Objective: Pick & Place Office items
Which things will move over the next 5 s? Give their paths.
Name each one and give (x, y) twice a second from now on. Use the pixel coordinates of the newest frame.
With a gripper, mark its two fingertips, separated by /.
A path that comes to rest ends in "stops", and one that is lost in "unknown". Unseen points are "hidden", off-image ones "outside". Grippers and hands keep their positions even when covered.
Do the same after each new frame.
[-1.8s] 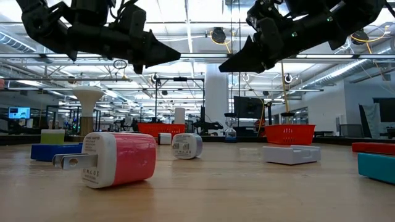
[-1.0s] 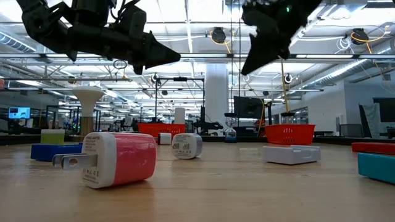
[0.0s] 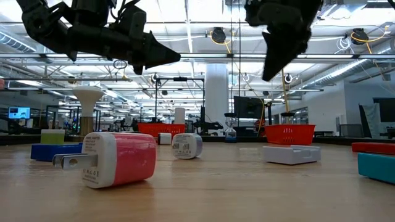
small white and black charger: (165, 139) (165, 139) (165, 139) (165, 139) (165, 139) (165, 139) (165, 138) (166, 134) (166, 130) (136, 115) (110, 128)
robot's left gripper: (181, 57)/(181, 56) (181, 57)/(181, 56) (181, 57)/(181, 56) (181, 57)/(181, 56) (181, 56)/(181, 56) (166, 91)/(166, 91) (147, 130)/(150, 132) (156, 142)/(158, 145) (155, 141)/(155, 141) (119, 106)/(119, 106) (93, 123)/(93, 123)
robot's right gripper: (269, 82)/(271, 82) (305, 97)/(307, 96) (298, 120)/(285, 121) (300, 126)/(278, 126) (247, 128)/(232, 125) (238, 131)/(233, 129) (222, 116)/(221, 115) stops

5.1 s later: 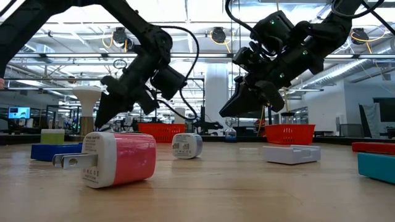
small white and black charger: (105, 132) hidden hidden hidden hidden hidden hidden hidden (199, 100) (200, 98) (201, 95)
robot's left gripper: (94, 125)/(93, 125) (100, 127)/(97, 126) (116, 124)/(112, 123) (121, 145)/(116, 149) (125, 146)/(124, 148) (127, 128)/(127, 128) (143, 123)/(148, 124) (139, 142)/(142, 145) (178, 124)/(179, 126) (199, 98)/(201, 102) (198, 99)/(200, 103)
robot's right gripper: (220, 113)/(220, 113) (220, 113)/(220, 113) (221, 114)/(220, 114) (220, 113)/(220, 113) (219, 112)/(219, 112) (219, 112)/(219, 112) (219, 111)/(218, 111) (219, 111)/(218, 111) (238, 105)/(238, 106) (227, 84)/(234, 100) (207, 79)/(215, 98)

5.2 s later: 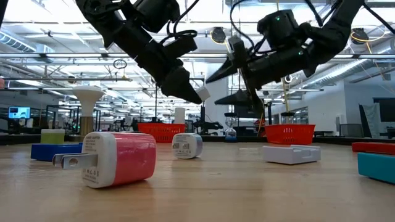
small white and black charger: (202, 94) (203, 92) (209, 80) (221, 56) (220, 41) (219, 28) (212, 30) (179, 48) (156, 88) (147, 130) hidden
robot's left gripper: (199, 97)/(202, 101) (200, 96)/(203, 100) (188, 83)/(192, 87) (200, 48)/(206, 45) (209, 22)/(214, 20) (222, 22)/(228, 22) (218, 25)/(221, 25) (186, 49)/(187, 47) (160, 97)/(163, 95) (149, 135)/(153, 135) (151, 145)/(156, 146)
robot's right gripper: (206, 82)/(215, 101) (196, 84)/(202, 99) (209, 69)/(211, 78) (220, 35)/(218, 46) (218, 21)/(215, 32) (219, 15)/(215, 27) (217, 20)/(213, 36) (213, 38)/(213, 53) (232, 83)/(232, 83) (237, 84)/(237, 84) (236, 82)/(236, 82)

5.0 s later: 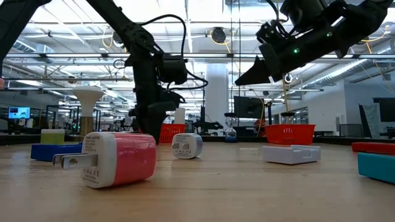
small white and black charger: hidden hidden (152, 140) (152, 140) (152, 140) (154, 133) (158, 115) (158, 113) hidden hidden hidden
robot's left gripper: (151, 145)/(156, 146) (148, 144)/(154, 146) (148, 133)/(153, 133) (151, 133)/(155, 133) (152, 135)/(155, 135) (151, 139)/(155, 140) (155, 124)/(158, 124) (155, 113)/(158, 113) (151, 129)/(153, 130) (156, 128)/(157, 130) (159, 132)/(159, 133)

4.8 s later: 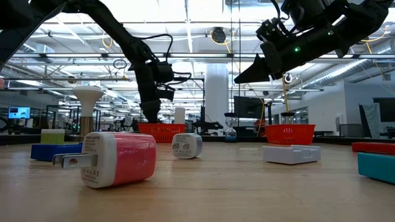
robot's left gripper: (156, 128)/(157, 130) (159, 132)/(159, 134) (159, 132)/(158, 135) (159, 127)/(158, 130) (167, 105)/(167, 106) (167, 85)/(167, 85) (181, 66)/(181, 66) (188, 47)/(188, 47) (187, 67)/(187, 66) (187, 73)/(187, 73) (186, 73)/(186, 73)
robot's right gripper: (235, 80)/(235, 80) (235, 80)/(235, 80) (235, 80)/(235, 80) (235, 80)/(235, 80) (235, 80)/(235, 80) (232, 71)/(232, 71) (232, 72)/(232, 72) (228, 54)/(228, 54) (227, 45)/(228, 45) (233, 67)/(233, 67) (250, 98)/(259, 99)

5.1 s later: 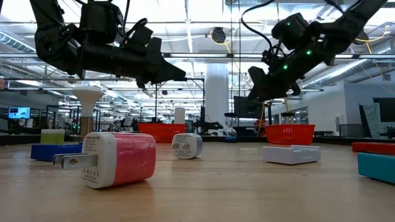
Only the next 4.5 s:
hourglass with blue sand: (230, 128) (230, 128) (230, 128) (230, 128) (238, 124) (256, 115) (275, 105) (283, 111) (291, 117) (299, 123)
robot's right gripper: (249, 97)/(258, 100) (231, 103)/(244, 105) (227, 107)/(240, 108) (224, 117)/(236, 118) (223, 120)/(232, 120) (236, 95)/(243, 96) (268, 99)/(276, 99) (278, 102)/(287, 102) (288, 114)/(297, 114) (289, 116)/(299, 115)

